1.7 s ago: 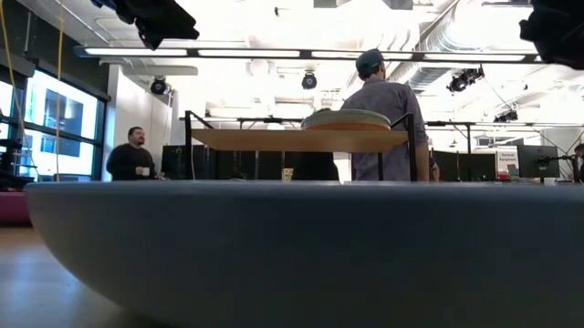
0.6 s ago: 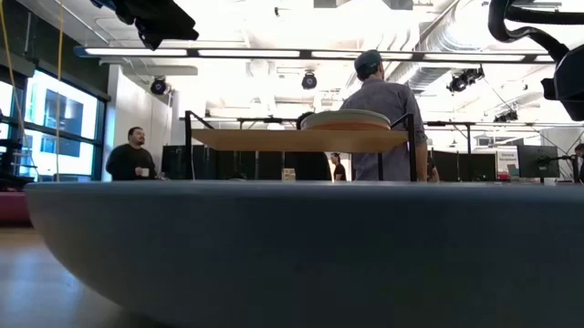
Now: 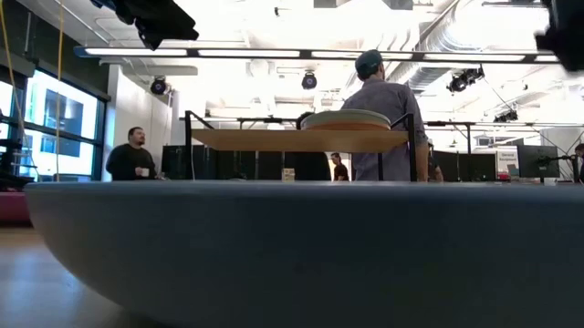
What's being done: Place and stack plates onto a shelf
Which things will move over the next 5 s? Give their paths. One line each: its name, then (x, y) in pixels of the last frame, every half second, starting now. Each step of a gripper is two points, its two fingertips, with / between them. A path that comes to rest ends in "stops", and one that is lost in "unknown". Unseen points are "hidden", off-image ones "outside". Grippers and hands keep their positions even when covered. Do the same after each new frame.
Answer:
beige plate: hidden (579, 33) (501, 39) (414, 54) (379, 73) (357, 92) (347, 103) (355, 114) (349, 113) (345, 114) (345, 118)
robot's left gripper: (198, 37)/(195, 27) (201, 33)/(198, 24) (201, 34)/(199, 24) (201, 36)/(200, 26) (201, 45)/(203, 37) (197, 50)/(202, 43) stops
robot's right gripper: outside outside outside (389, 27)/(389, 27) (368, 56)/(368, 56) (368, 78)/(368, 78) (361, 98)/(361, 98) (368, 113)/(368, 113) (358, 107)/(358, 107) (356, 109)/(356, 109) (354, 109)/(352, 109)

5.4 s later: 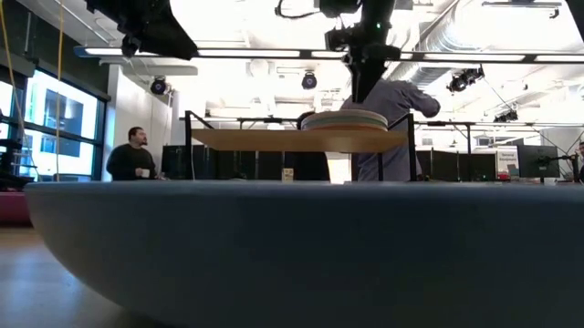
robot's left gripper: (192, 58)/(197, 52) (157, 94)/(161, 90) (125, 122)/(127, 121) (122, 153)/(125, 153) (131, 180)/(134, 182) (127, 186)/(129, 188) (130, 191)/(132, 193) (119, 174)/(123, 175) (95, 169)/(106, 170) (90, 168)/(106, 169) (80, 181)/(98, 182)
robot's right gripper: (358, 102)/(355, 102) (354, 67)/(354, 68) (362, 56)/(363, 59) (359, 36)/(360, 40) (360, 26)/(361, 31) (359, 25)/(362, 31) (359, 25)/(362, 31) (359, 25)/(362, 31) (354, 23)/(356, 29) (352, 25)/(352, 30) (350, 31)/(347, 34)

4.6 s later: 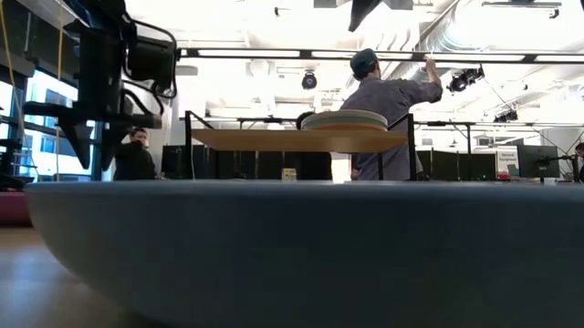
peach plate: hidden hidden hidden hidden hidden hidden hidden hidden hidden (136, 158) (139, 136)
robot's left gripper: (87, 168)/(103, 170) (86, 181)/(103, 182) (82, 184)/(96, 184) (80, 190)/(94, 191) (79, 191)/(94, 192) (77, 202)/(92, 203) (89, 202)/(92, 202) (88, 200)/(89, 200) (91, 186)/(91, 186) (88, 160)/(88, 160) (87, 125)/(87, 125)

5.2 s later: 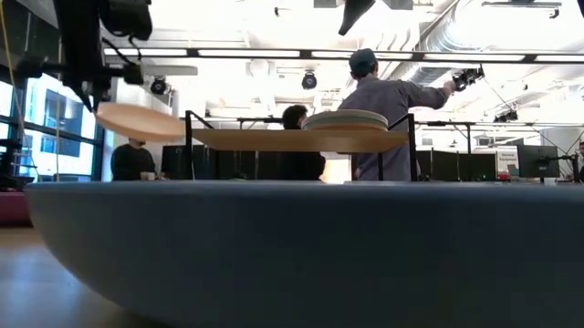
peach plate: (141, 122) (162, 79) (203, 52) (232, 48) (260, 45) (268, 46) (274, 36) (274, 34) (274, 34) (290, 33) (331, 30)
robot's left gripper: (93, 110)/(93, 110) (119, 68)/(119, 68) (165, 51)/(165, 51) (200, 52)/(200, 52) (227, 51)/(227, 51) (232, 51)/(232, 51) (237, 44)/(237, 44) (238, 42)/(238, 42) (237, 42)/(240, 41) (227, 23)/(232, 19) (212, 23)/(217, 20)
robot's right gripper: (344, 31)/(342, 34) (343, 30)/(344, 35) (340, 27)/(346, 33) (325, 22)/(338, 28) (310, 10)/(322, 16) (307, 11)/(320, 18) (310, 14)/(323, 21) (312, 23)/(313, 23) (312, 23)/(312, 23) (319, 18)/(319, 18) (365, 19)/(365, 19)

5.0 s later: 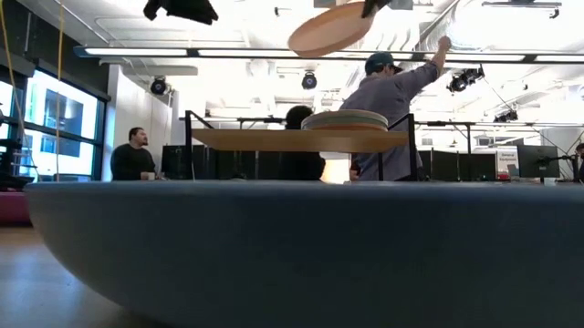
peach plate: (331, 30) (349, 56) (345, 82) (349, 100) (348, 109) (348, 116) stops
robot's left gripper: (212, 23)/(217, 20) (211, 28)/(216, 24) (209, 28)/(214, 25) (208, 28)/(213, 25) (206, 31)/(212, 28) (205, 31)/(210, 28) (205, 31)/(210, 29) (205, 31)/(210, 28) (204, 31)/(209, 29) (204, 32)/(209, 29) (197, 45)/(203, 43)
robot's right gripper: (365, 19)/(365, 19) (375, 50)/(375, 50) (367, 82)/(367, 82) (366, 103)/(366, 103) (362, 113)/(362, 113) (364, 117)/(364, 117) (363, 116)/(367, 120) (366, 117)/(371, 122) (374, 120)/(380, 125) (375, 123)/(380, 126) (378, 98)/(384, 103)

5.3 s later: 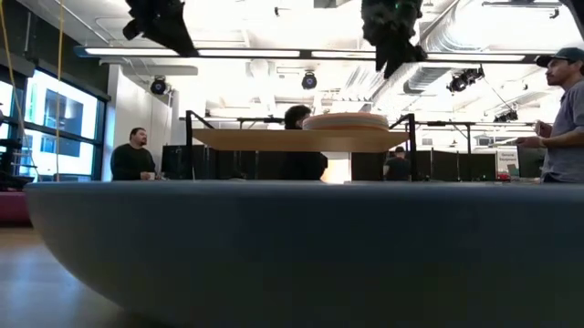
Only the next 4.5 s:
magenta plate: (53, 208) (53, 208) (53, 208) (53, 208) (53, 208) (53, 208) (53, 208) (53, 208) (75, 170) (113, 108)
robot's left gripper: (189, 57)/(194, 54) (177, 82)/(181, 80) (166, 113)/(170, 111) (138, 153)/(145, 153) (124, 176)/(132, 178) (131, 187)/(140, 189) (124, 202)/(133, 205) (119, 211)/(125, 215) (113, 200)/(113, 200) (138, 94)/(138, 94)
robot's right gripper: (377, 72)/(384, 77) (367, 38)/(373, 46) (369, 12)/(375, 22) outside/(379, 7) stops

